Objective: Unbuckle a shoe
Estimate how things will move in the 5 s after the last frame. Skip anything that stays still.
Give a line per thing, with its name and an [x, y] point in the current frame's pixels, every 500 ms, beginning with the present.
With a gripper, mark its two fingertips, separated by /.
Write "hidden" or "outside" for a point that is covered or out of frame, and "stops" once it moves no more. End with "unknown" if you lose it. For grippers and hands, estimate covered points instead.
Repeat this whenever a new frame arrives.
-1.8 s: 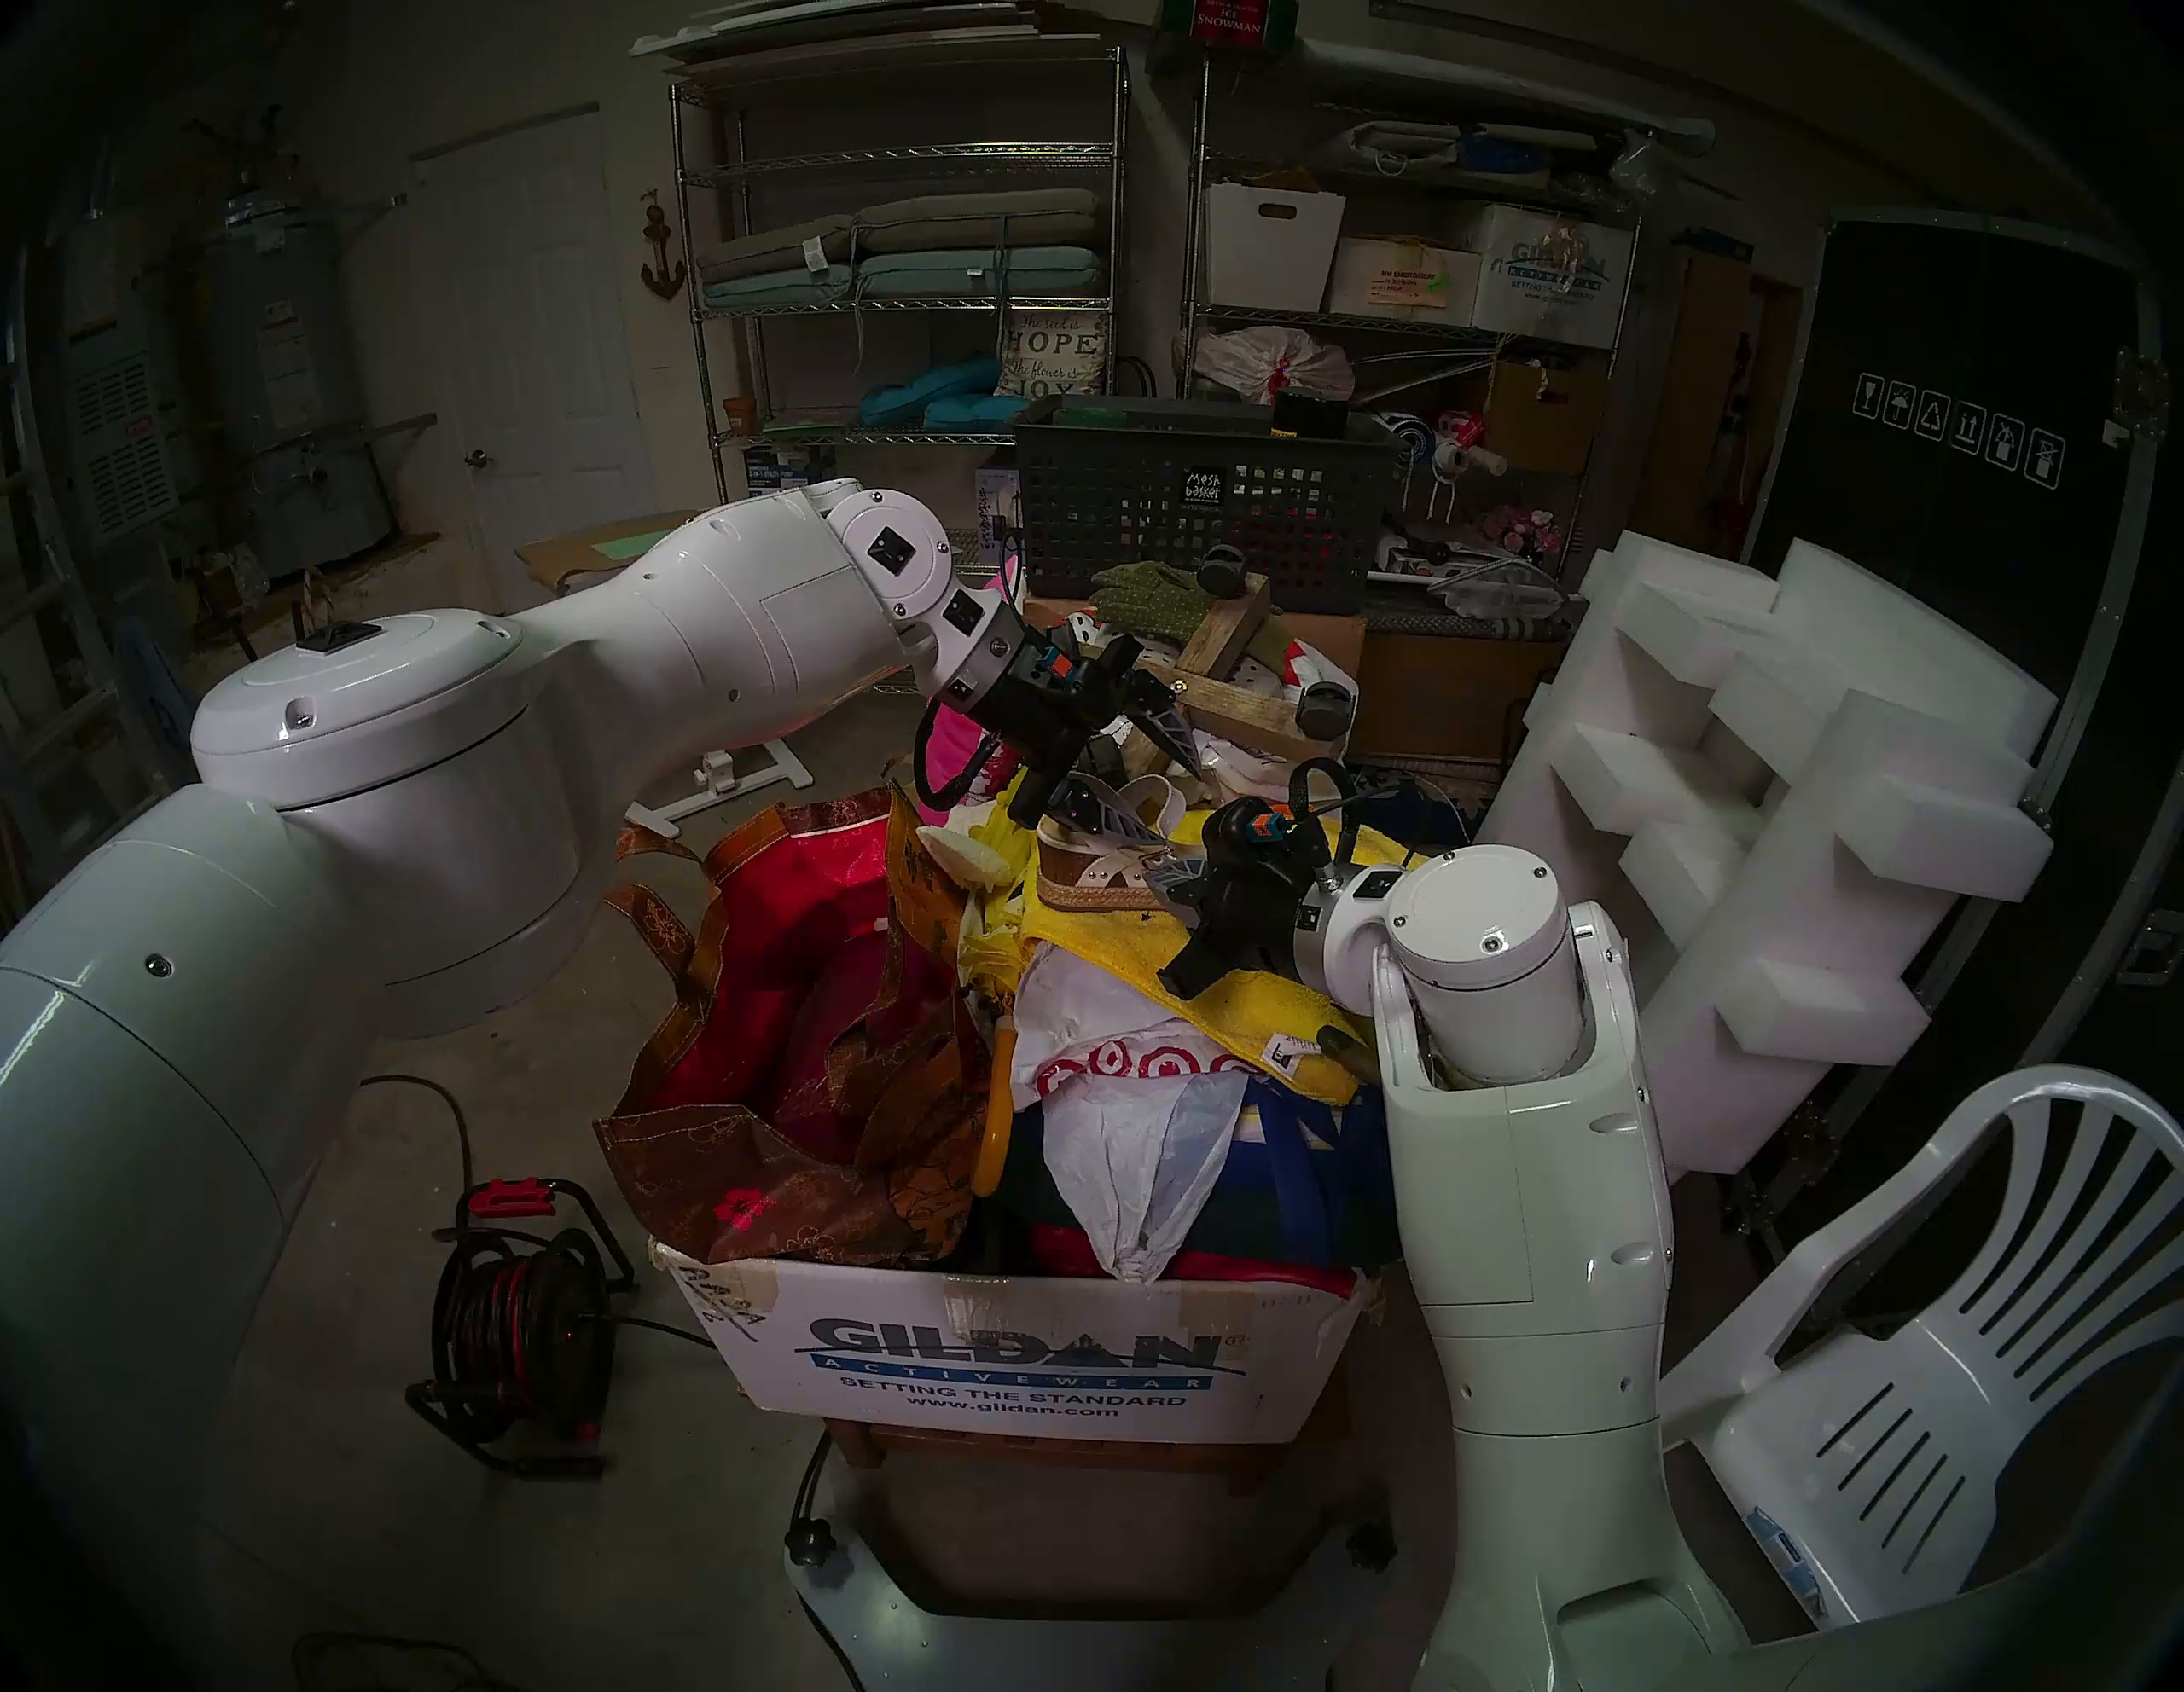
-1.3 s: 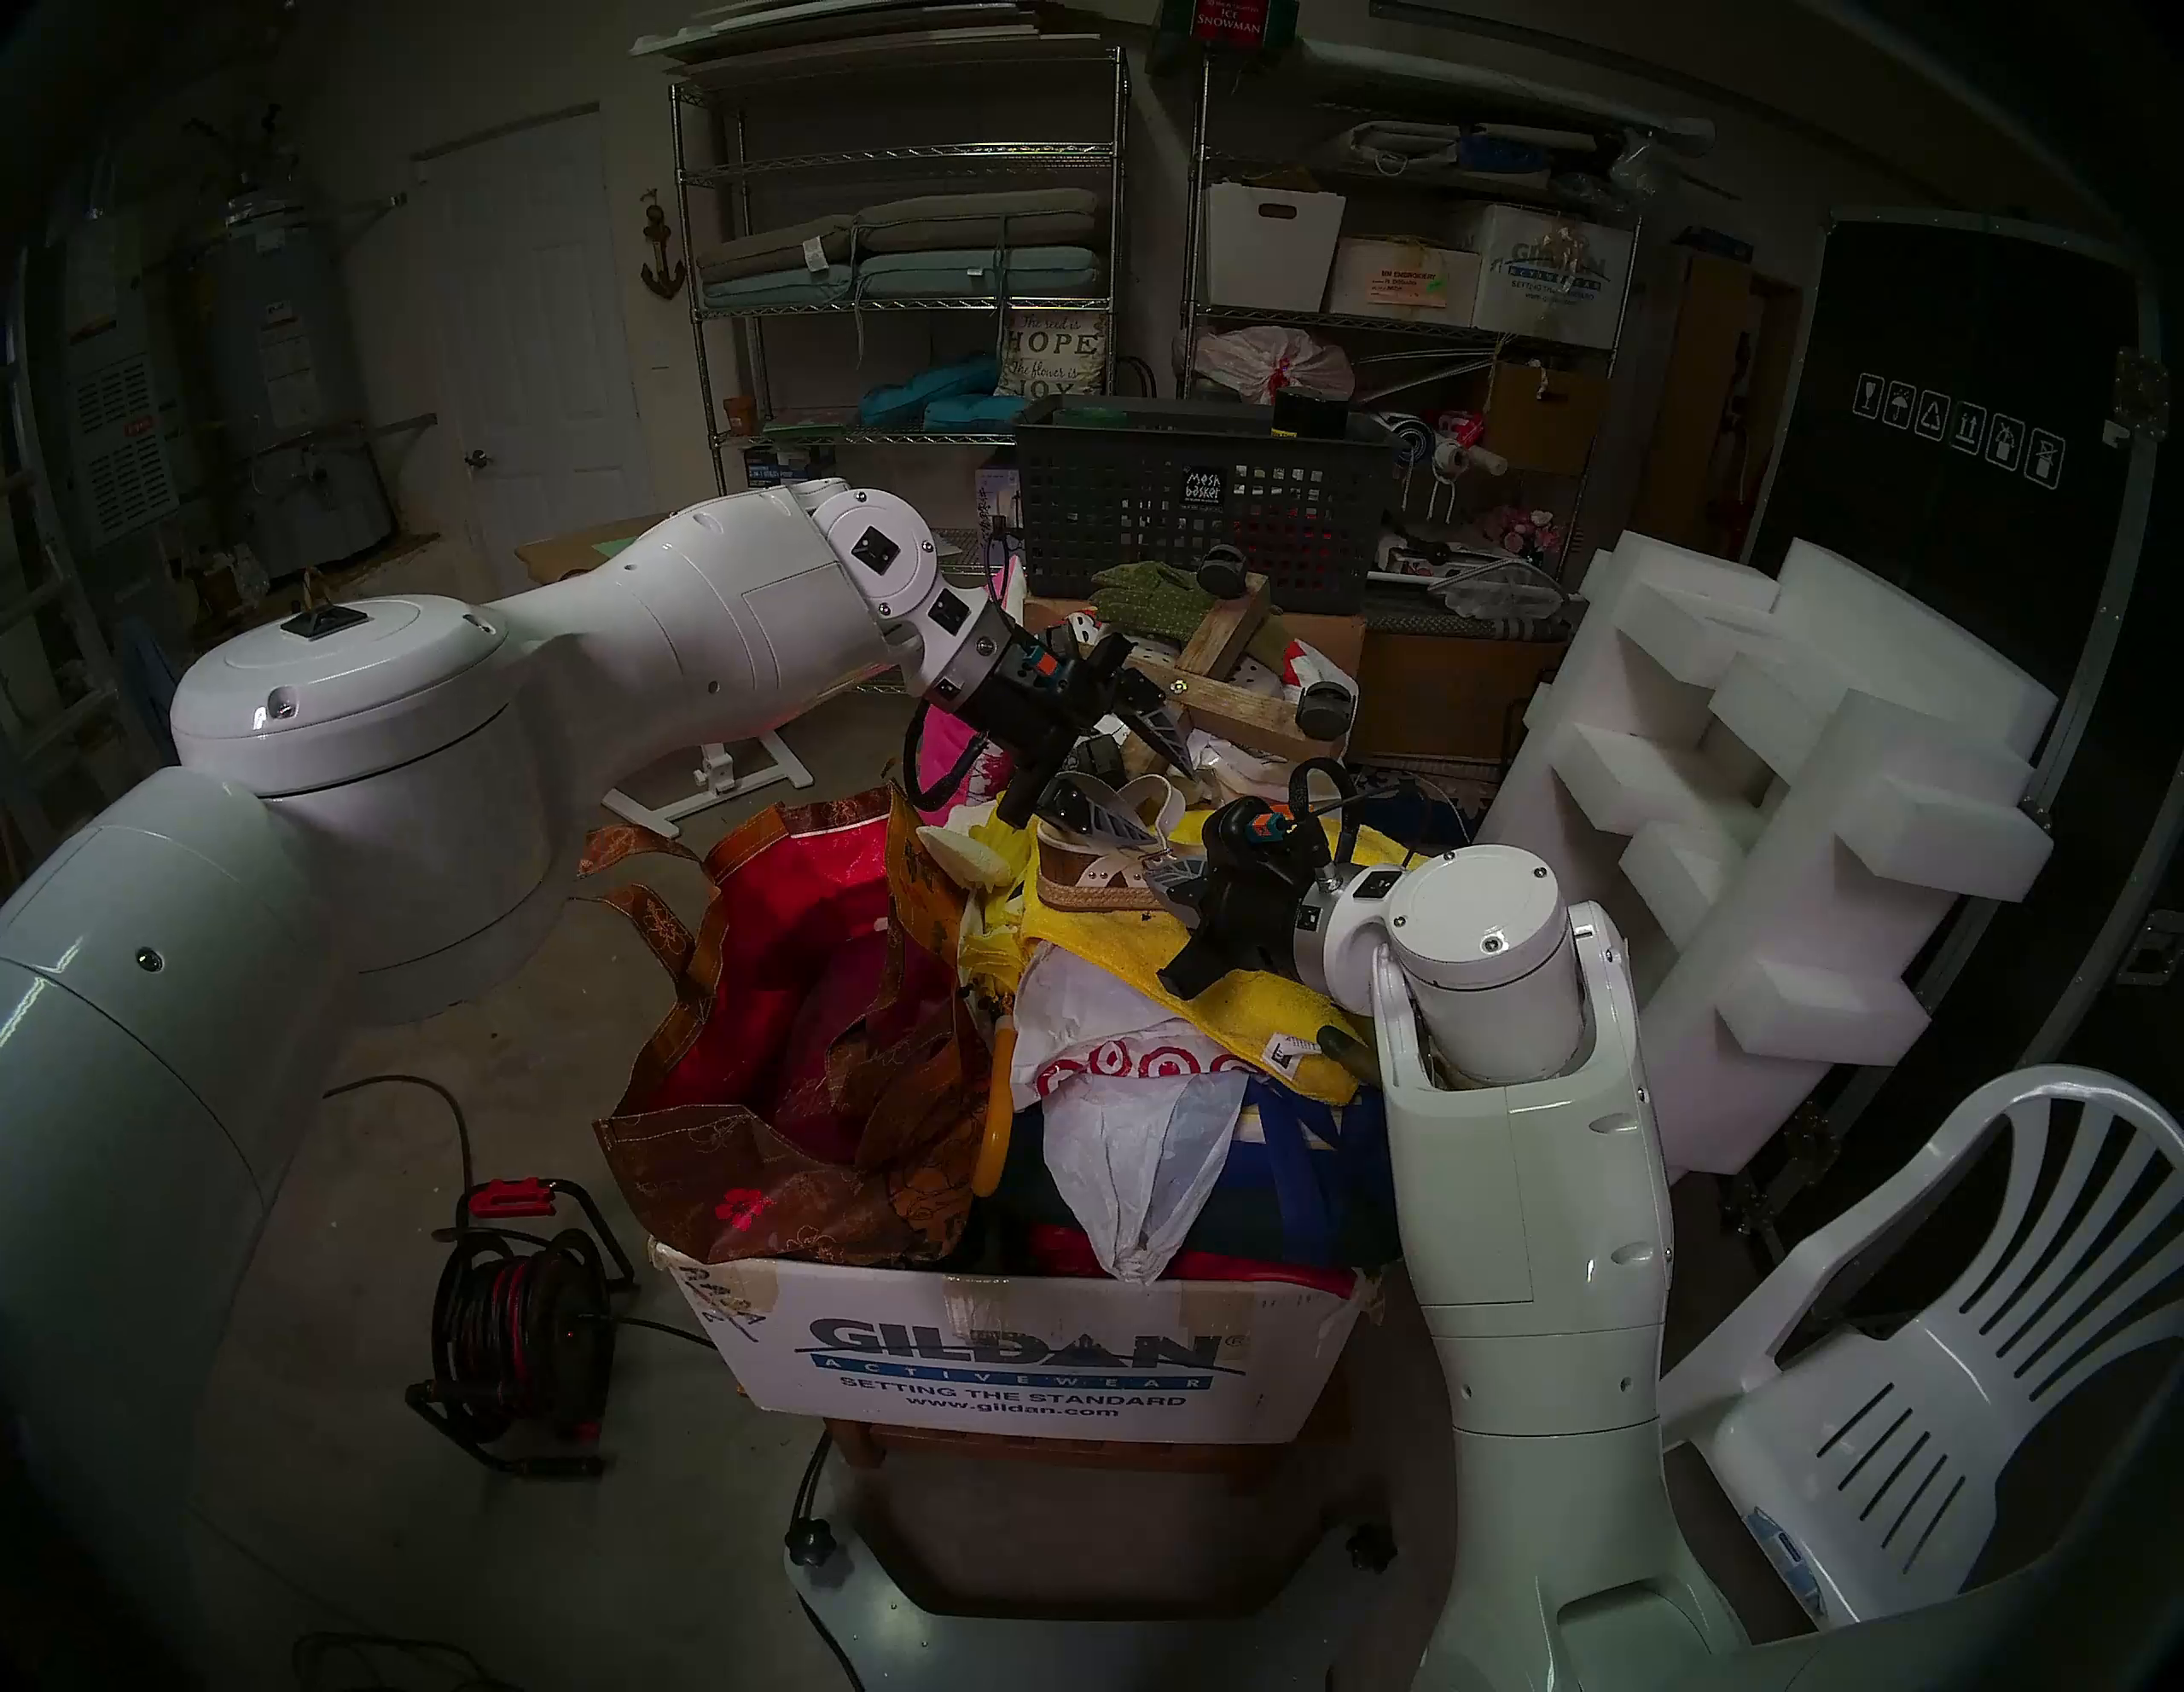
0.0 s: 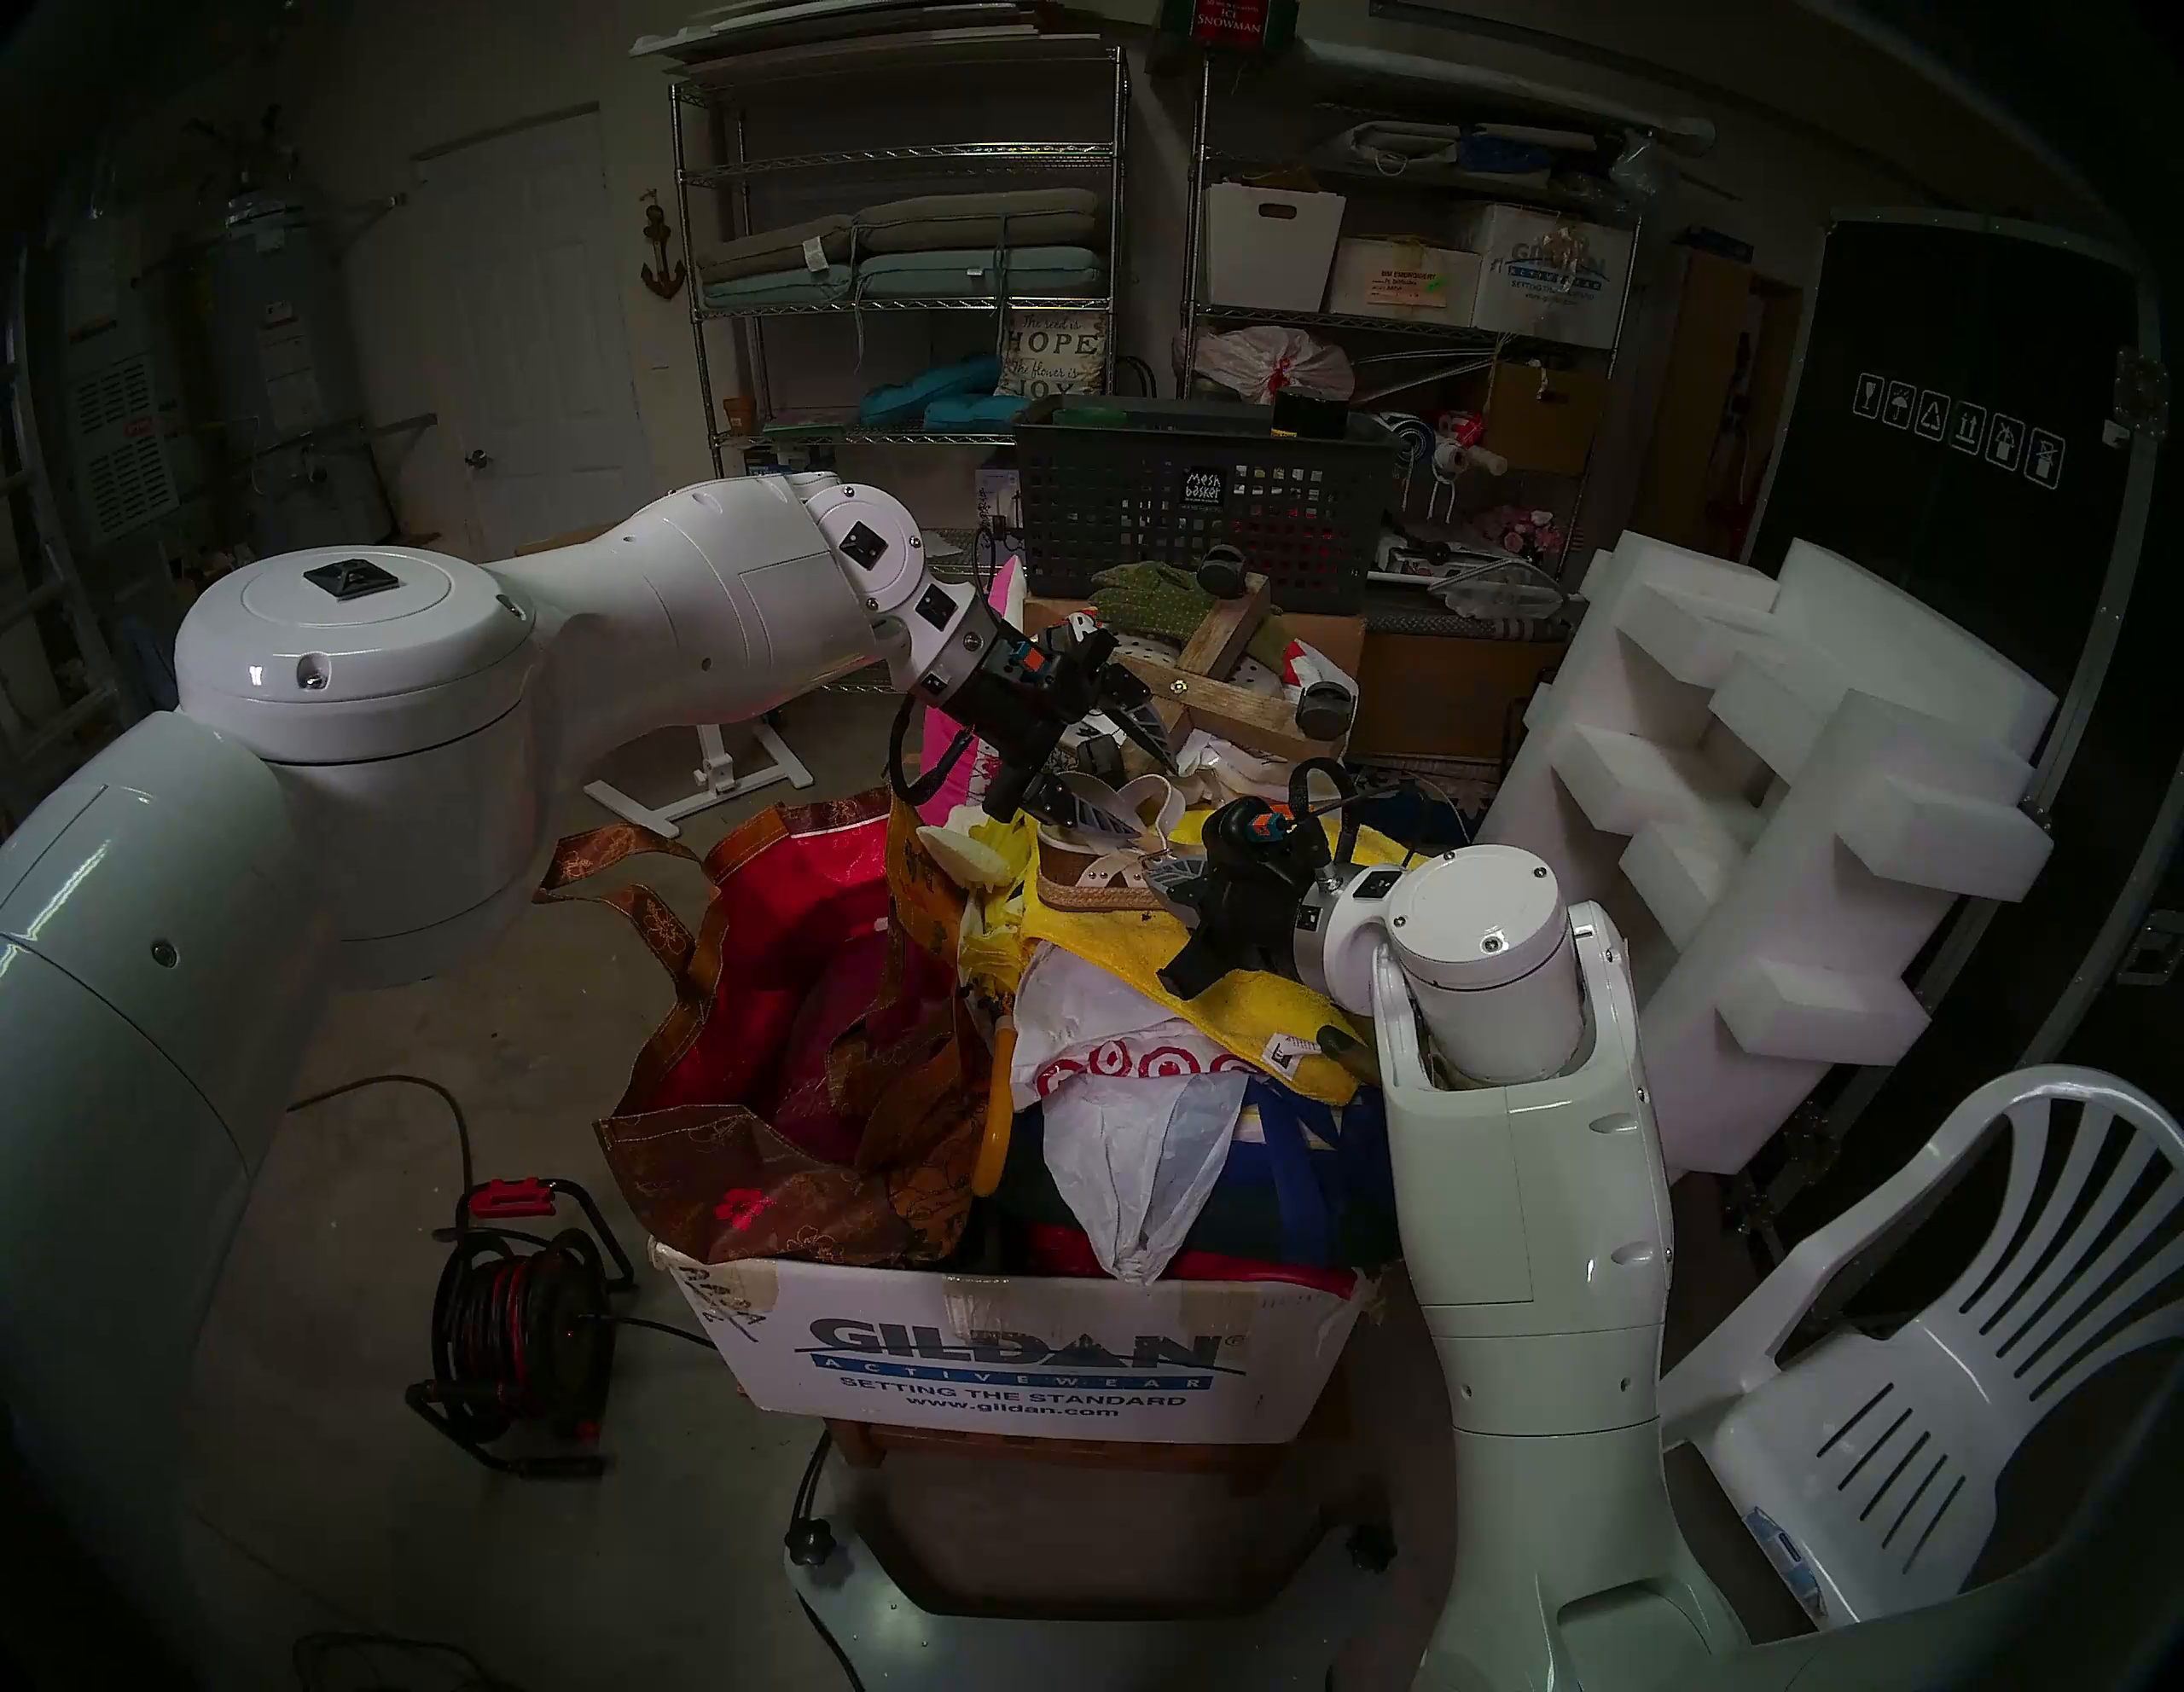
robot's left gripper: [1179, 766]/[1141, 834] [1182, 776]/[1143, 843] [1193, 782]/[1154, 848] [1197, 797]/[1162, 854] [1182, 833]/[1173, 848] [1155, 838]/[1153, 841] [1121, 811]/[1120, 814] stops
robot's right gripper: [1148, 872]/[1146, 875] [1148, 872]/[1146, 875] [1148, 872]/[1146, 875] [1148, 872]/[1146, 875] [1148, 872]/[1146, 875] [1148, 872]/[1146, 875] [1148, 872]/[1146, 875] [1148, 872]/[1146, 875] [1173, 846]/[1119, 902] [1174, 841]/[1134, 880] [1186, 803]/[1147, 843]

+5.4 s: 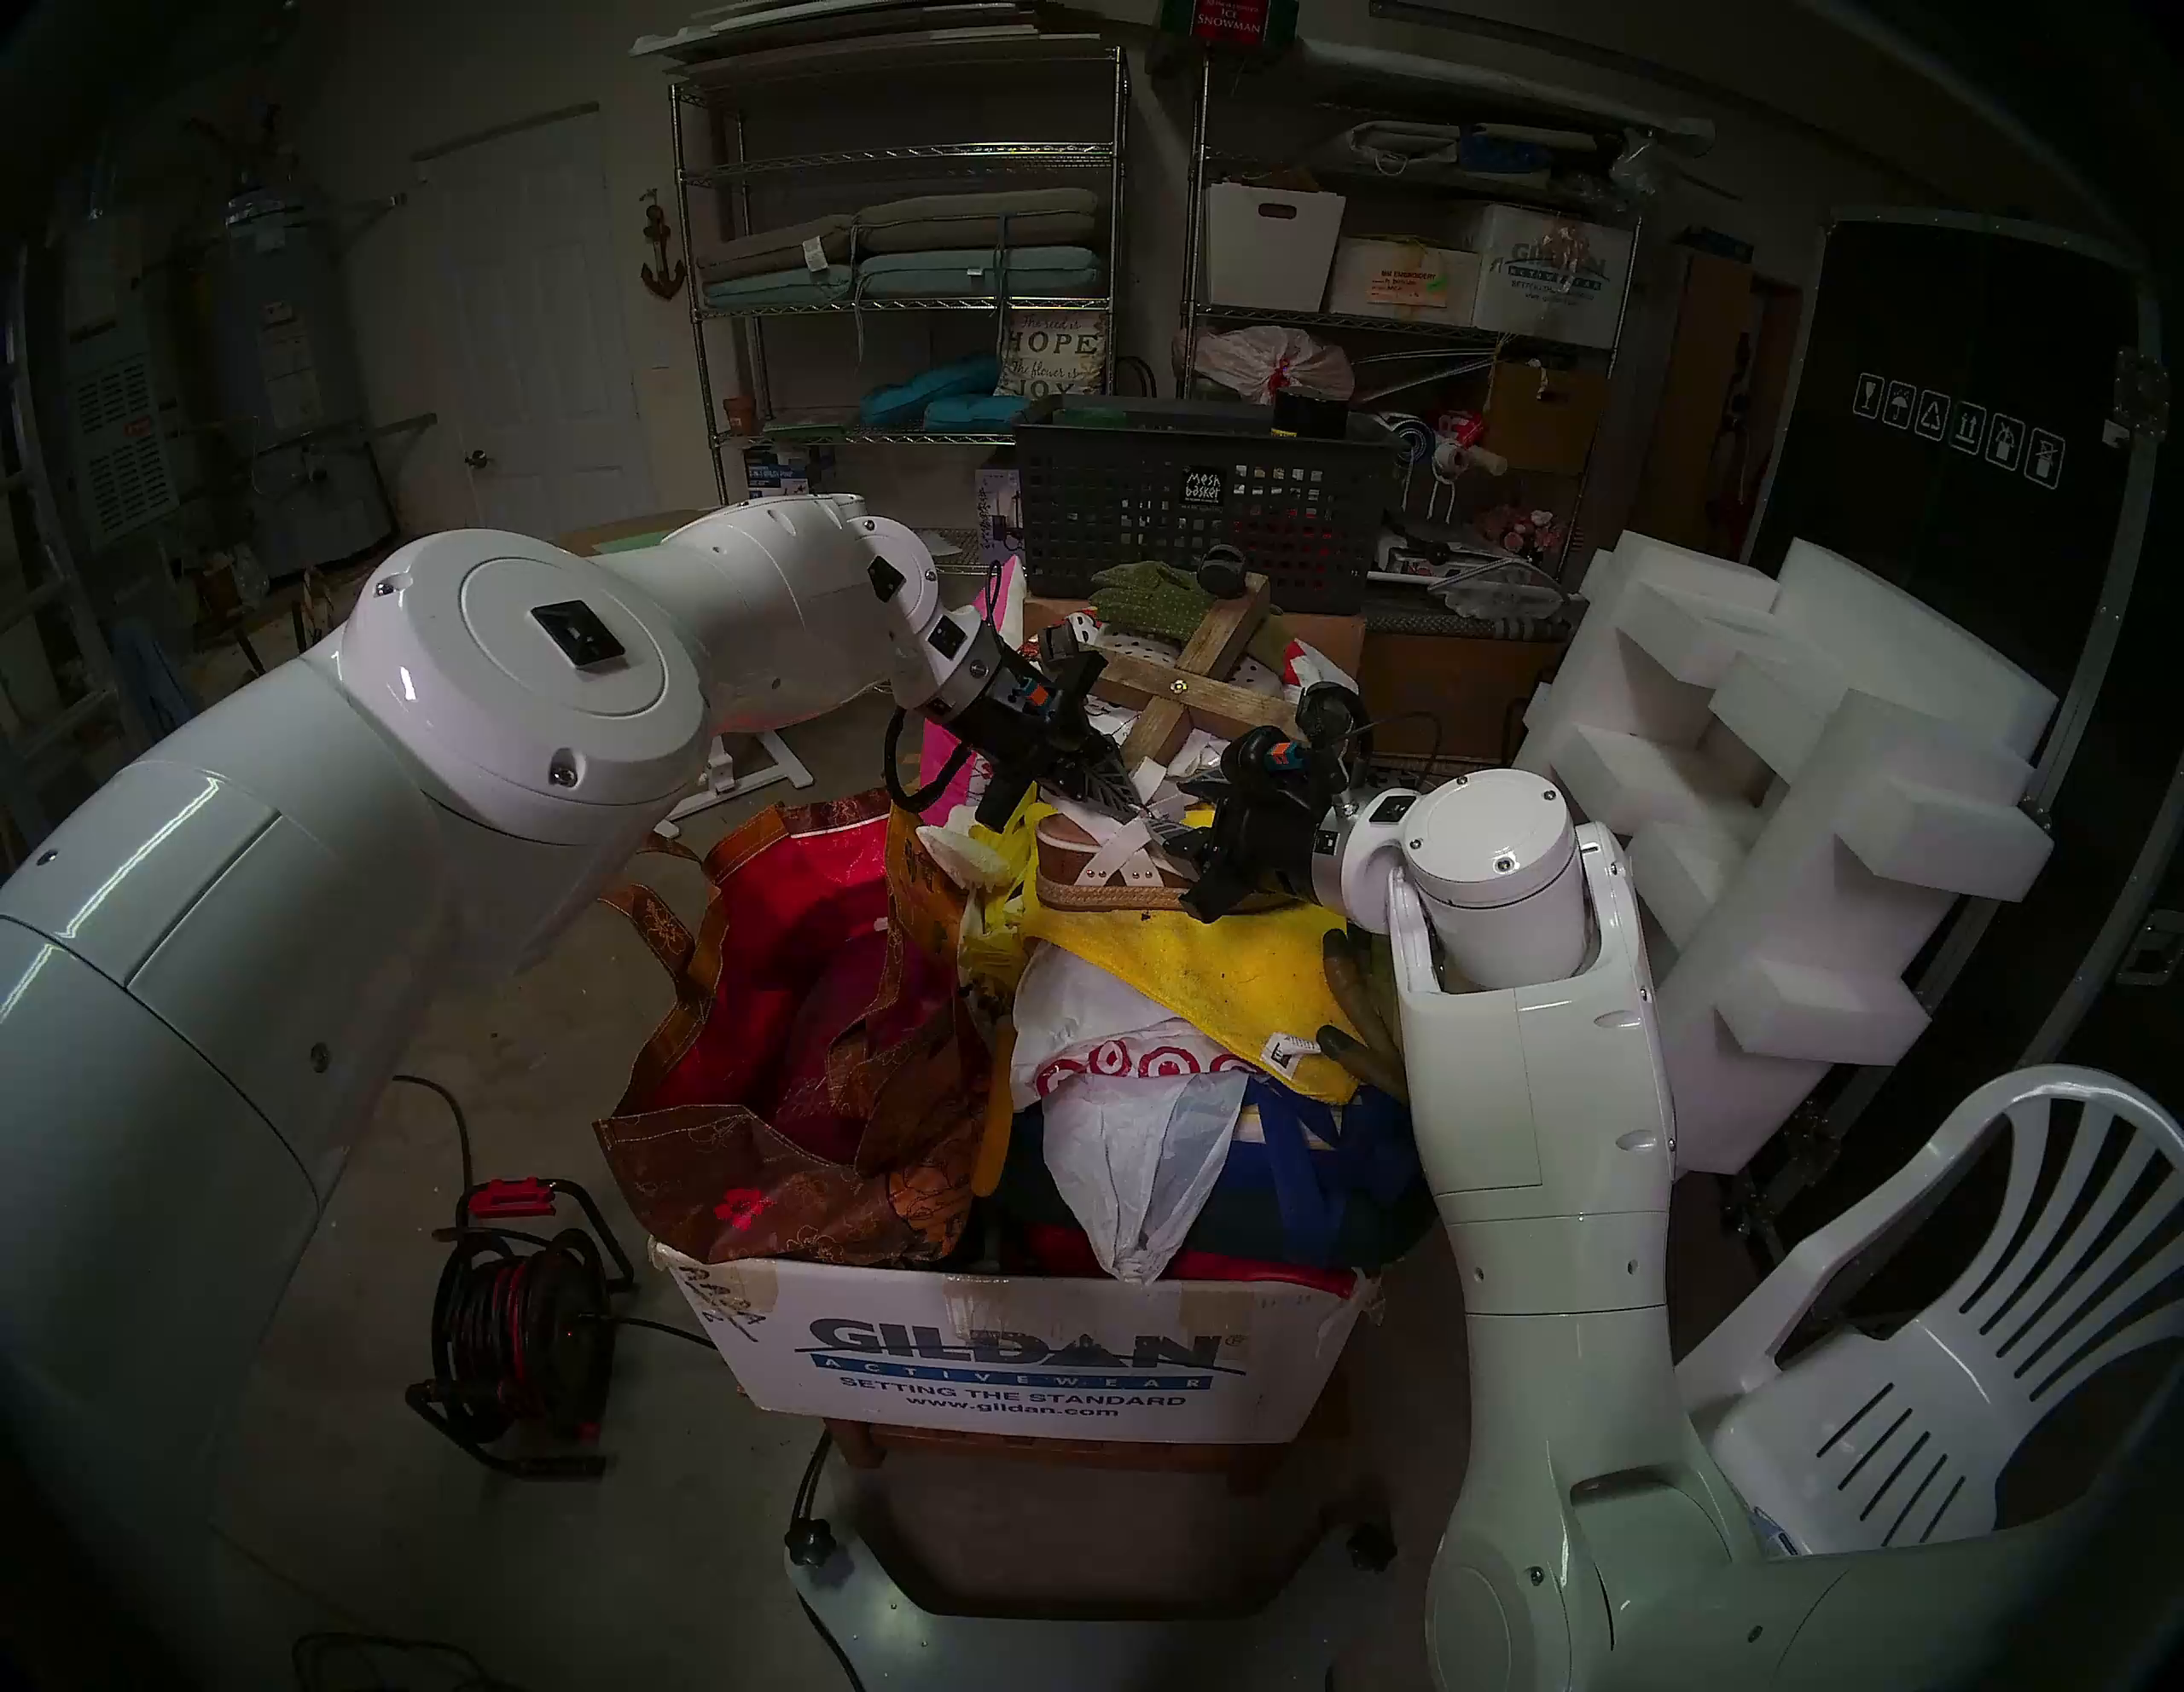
robot's right gripper: [1183, 781]/[1145, 822] [1176, 773]/[1138, 816] [1173, 781]/[1133, 828] [1169, 802]/[1128, 849] stops

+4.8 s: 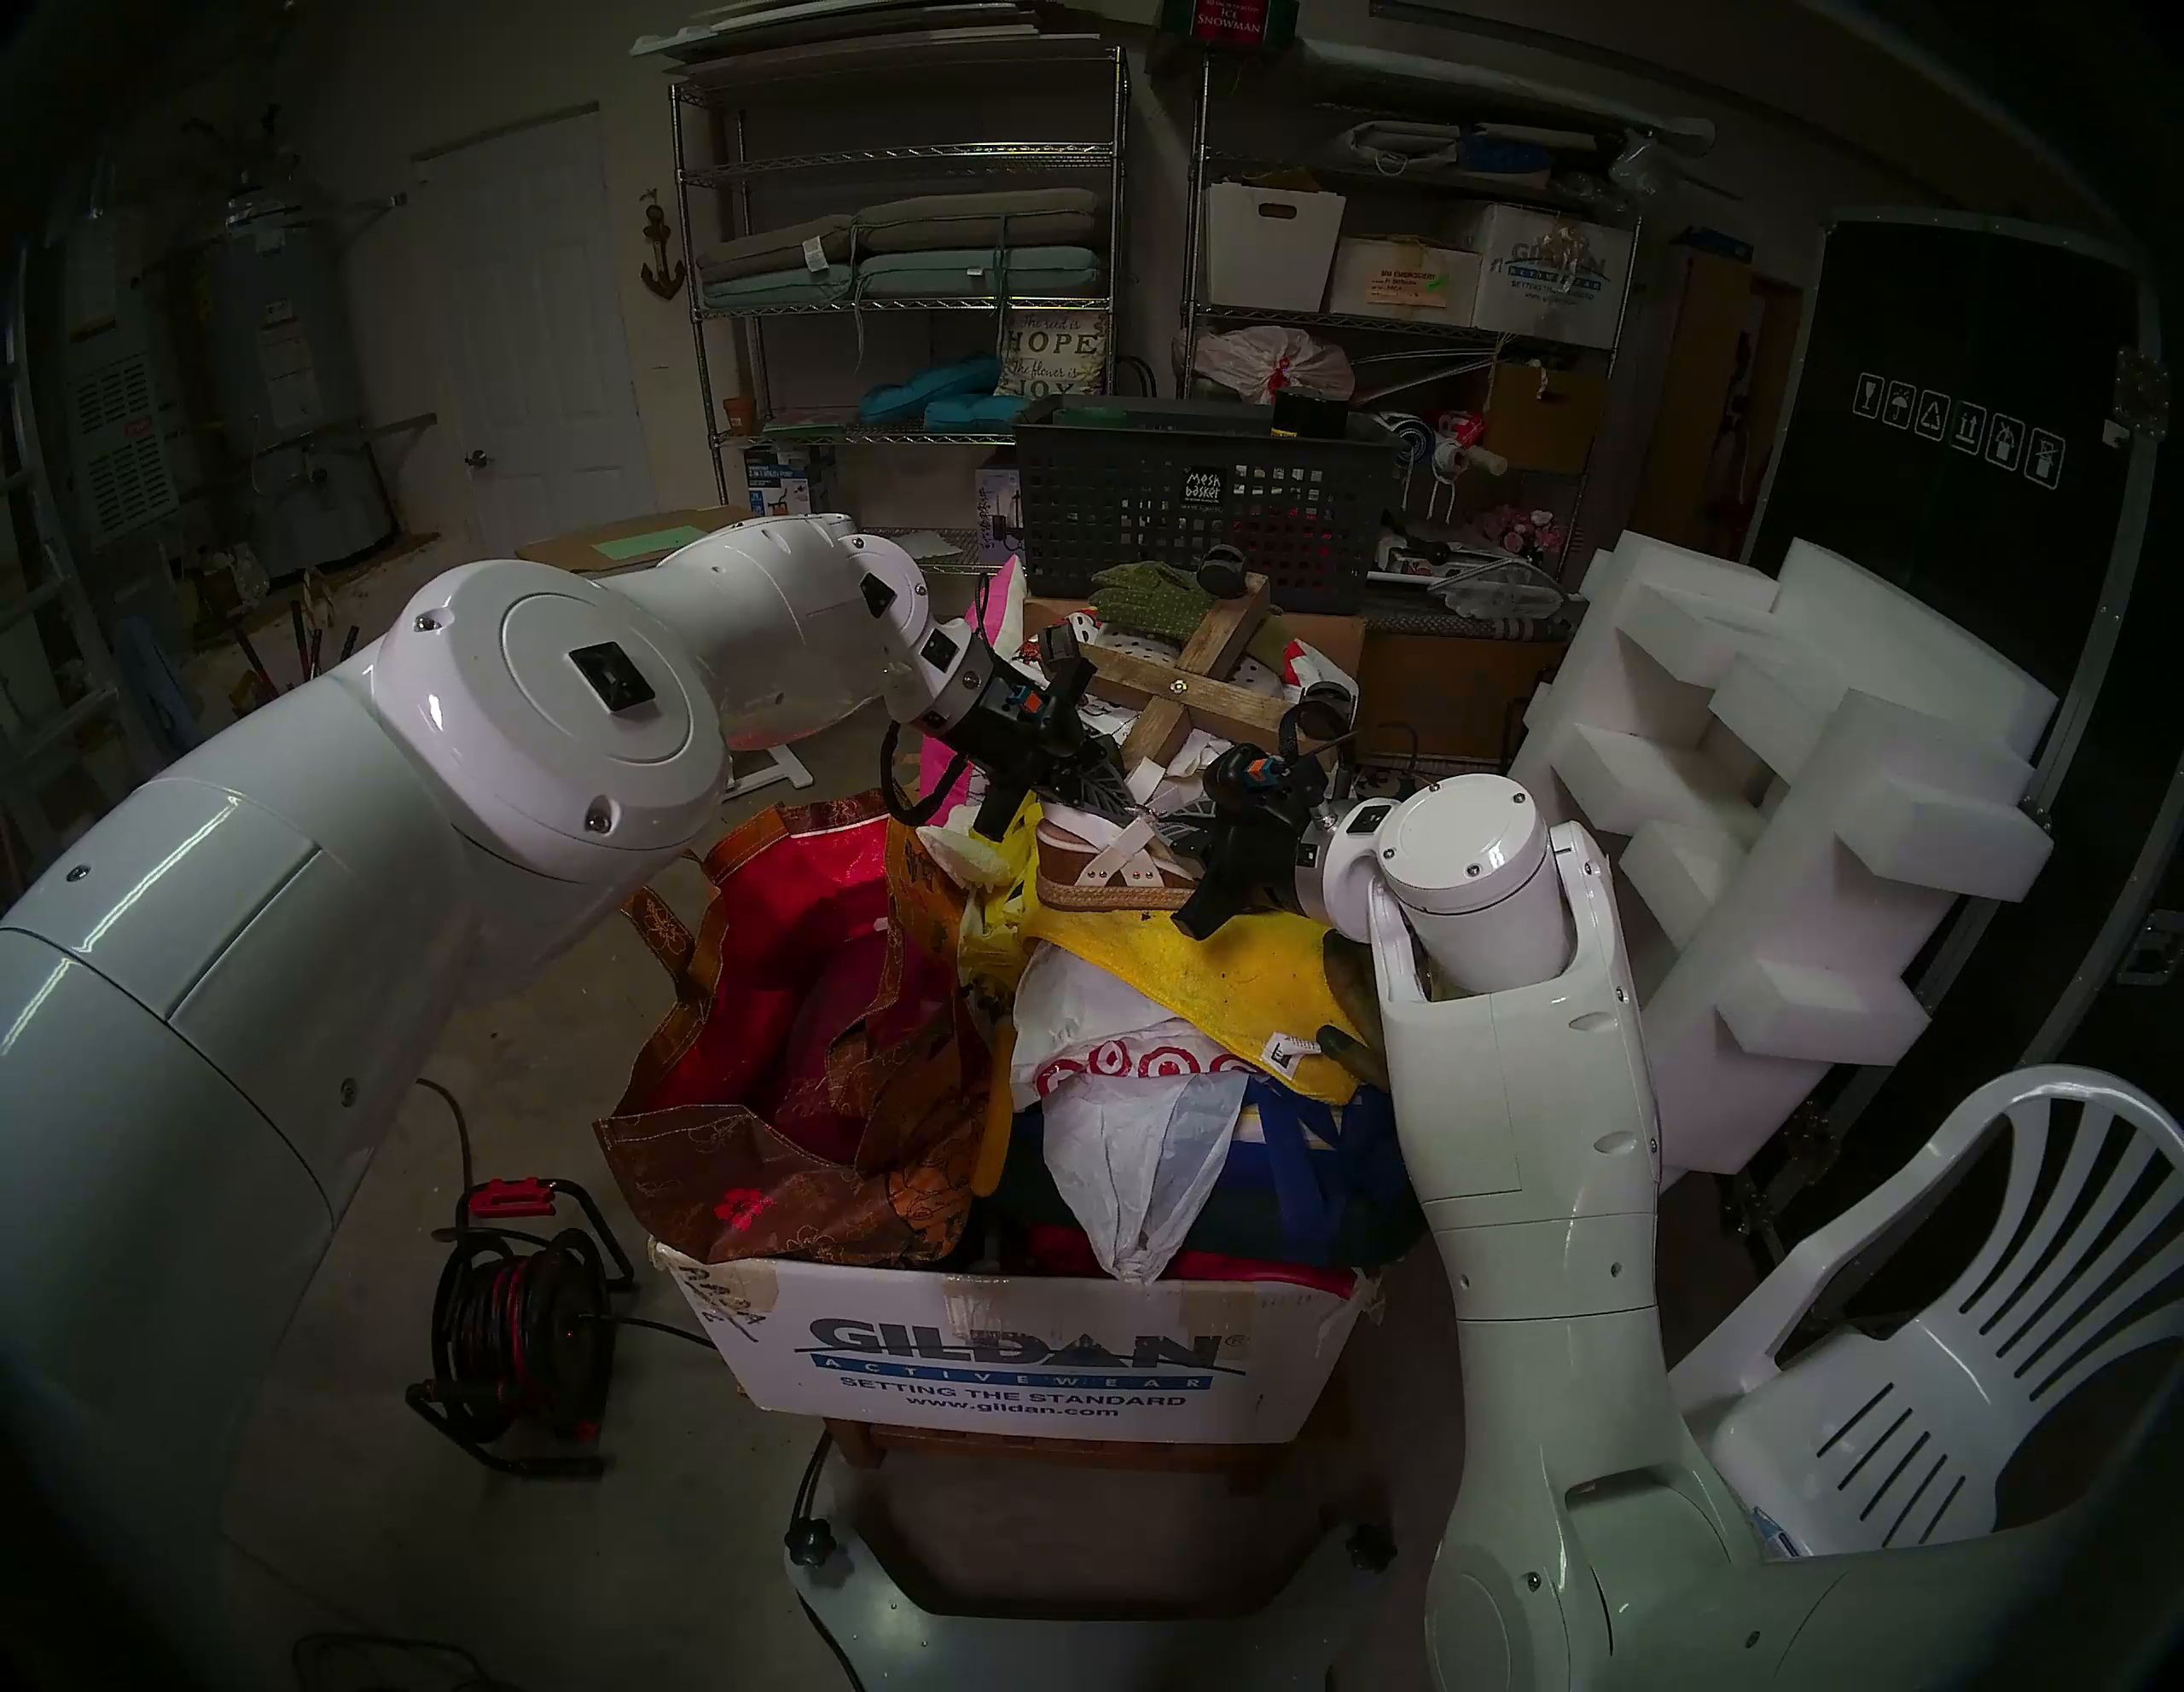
robot's left gripper: [1132, 812]/[1131, 815] [1132, 810]/[1130, 813] [1127, 808]/[1125, 810] [1104, 811]/[1103, 814] [1080, 804]/[1078, 807] [1090, 788]/[1089, 791] [1118, 770]/[1117, 773] [1102, 687]/[1097, 708] [1044, 525]/[1032, 623] [945, 351]/[945, 456] [822, 221]/[835, 326]
robot's right gripper: [1167, 811]/[1149, 831] [1159, 816]/[1157, 819] [1160, 813]/[1157, 816] [1166, 812]/[1163, 815] [1185, 809]/[1183, 812] [1187, 807]/[1184, 810] [1161, 821]/[1159, 824] [1145, 780]/[1123, 807] [1142, 639]/[1071, 730] [1163, 547]/[1078, 631] [1298, 535]/[1198, 592]

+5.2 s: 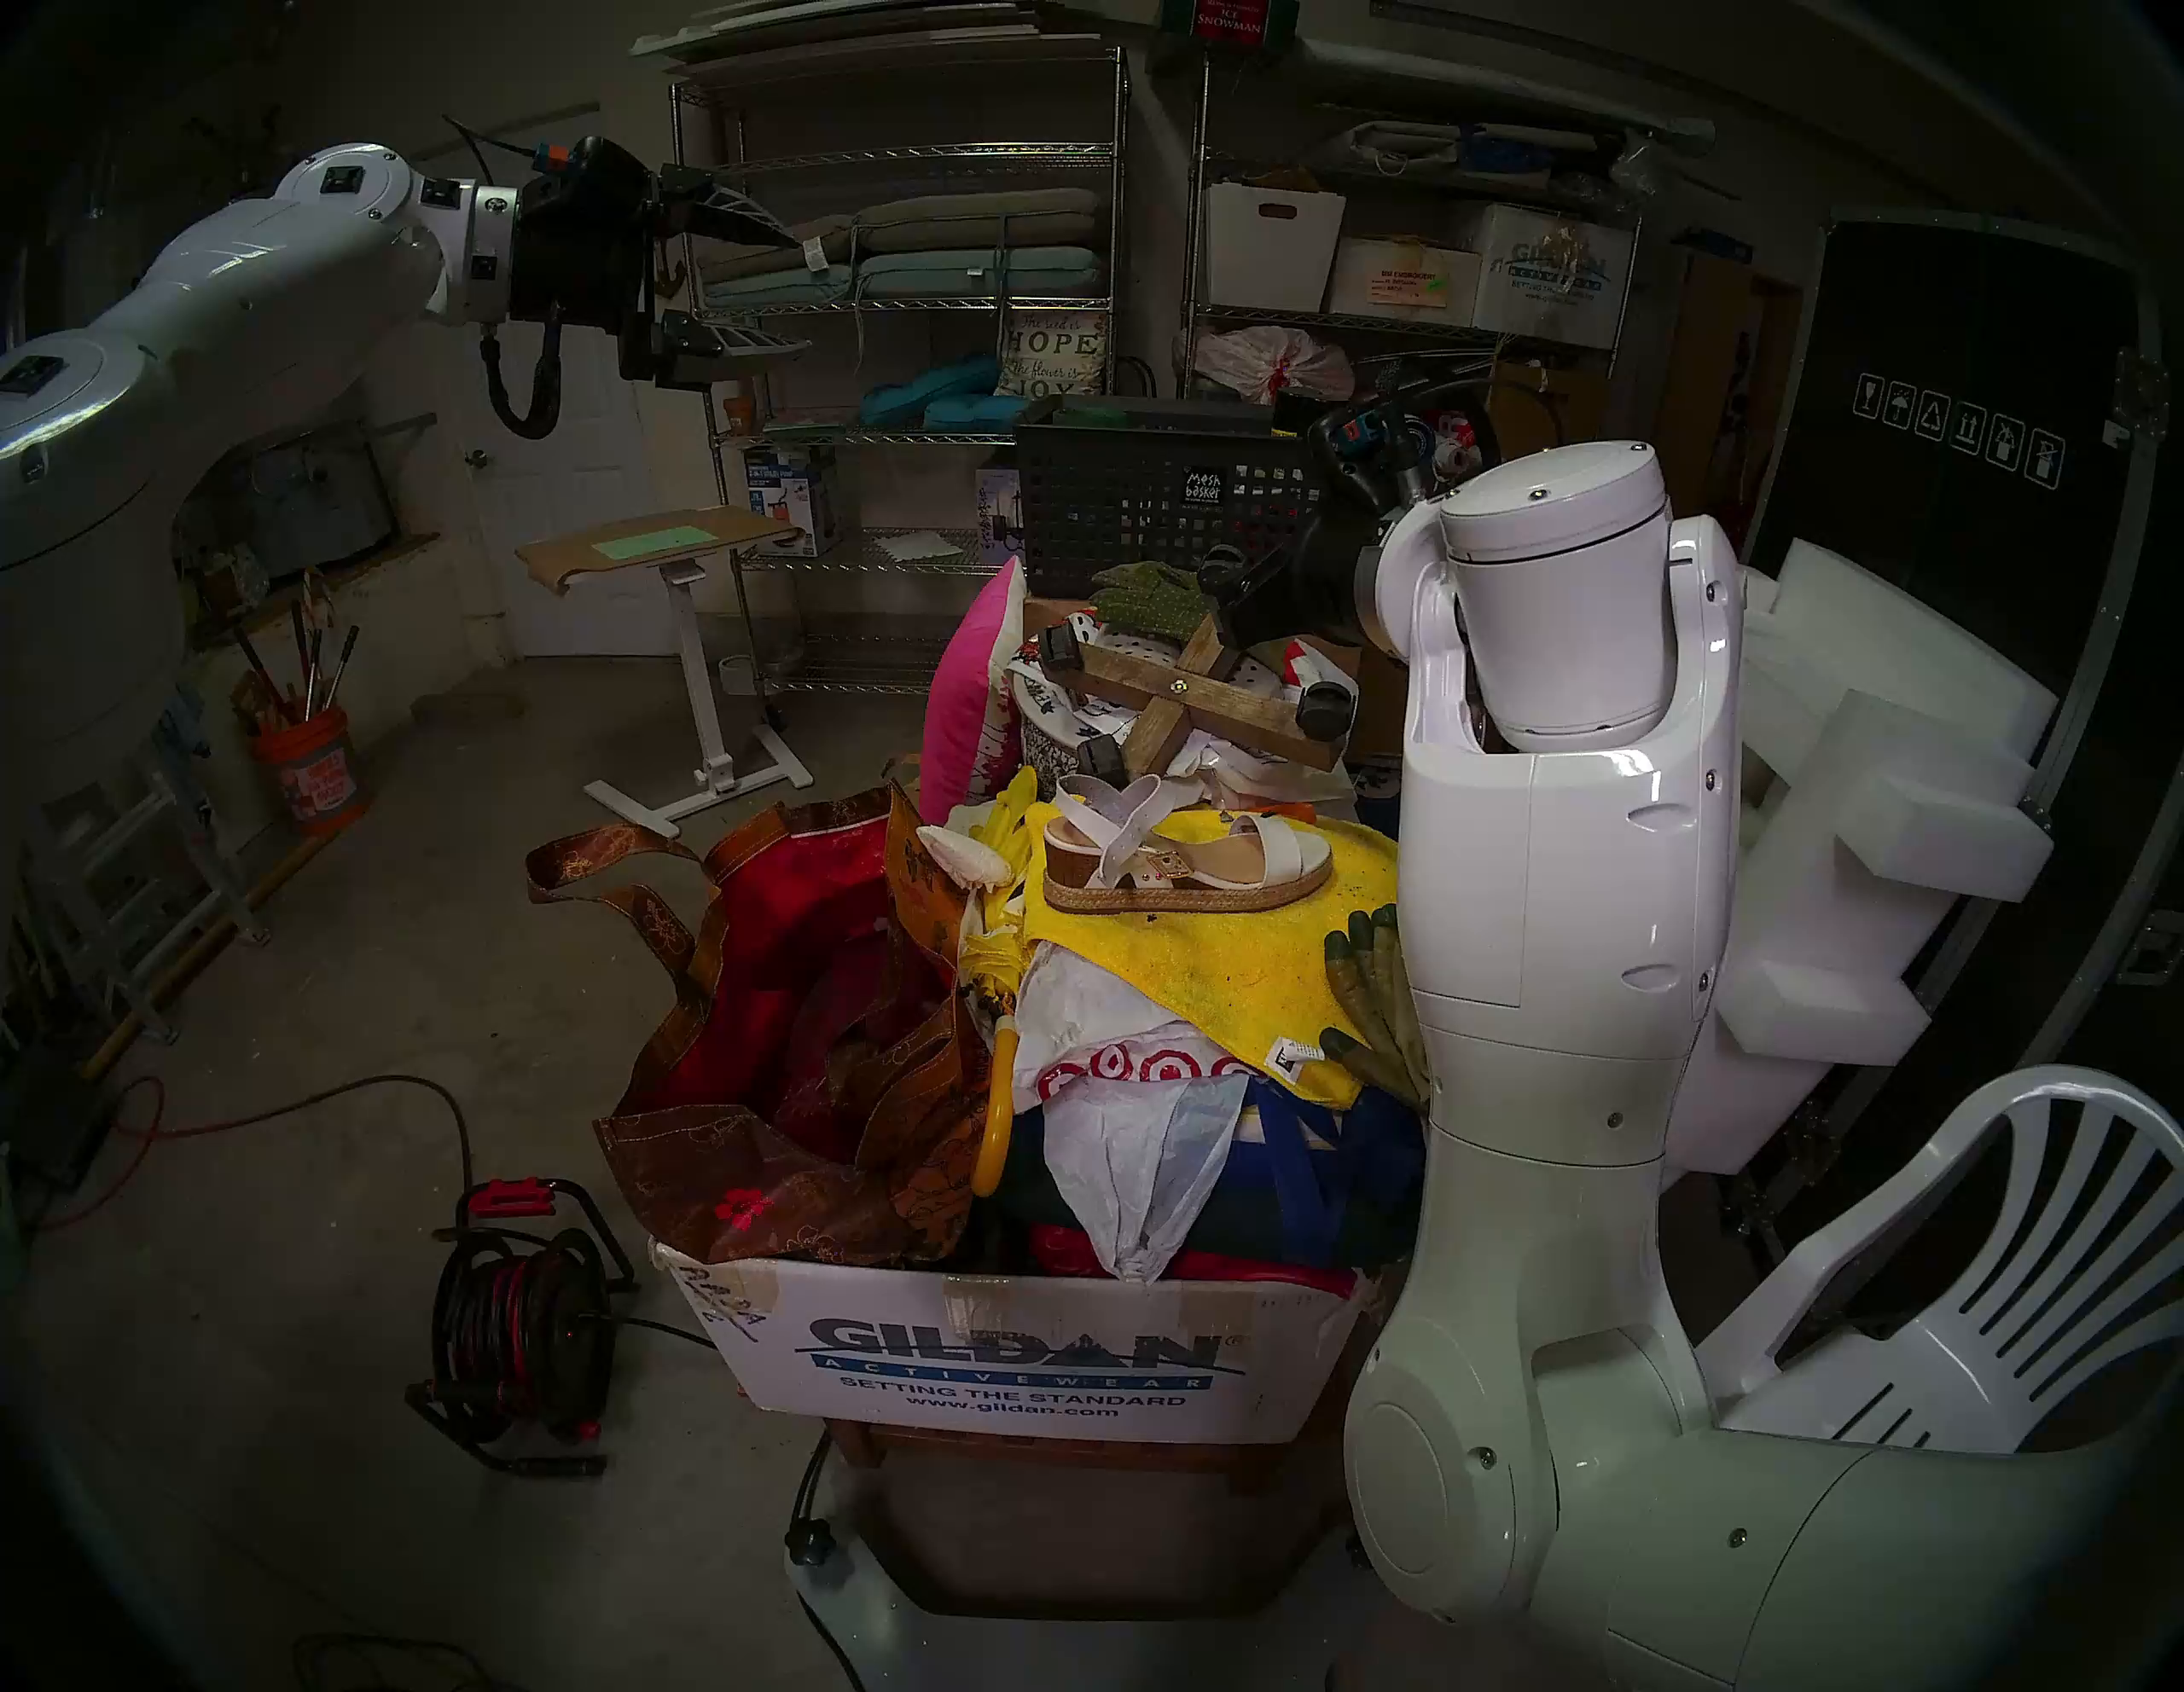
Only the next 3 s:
robot's left gripper: [790, 224]/[803, 326] [796, 292]/[799, 389] [815, 336]/[808, 433] [827, 393]/[809, 492] [844, 472]/[813, 574] [829, 574]/[789, 675] [839, 674]/[788, 777]
robot's right gripper: [1323, 529]/[1219, 580] [1358, 495]/[1244, 537] [1345, 503]/[1230, 542] [1327, 555]/[1214, 591] [1357, 642]/[1247, 676] [1366, 679]/[1257, 718] [1330, 700]/[1220, 750]

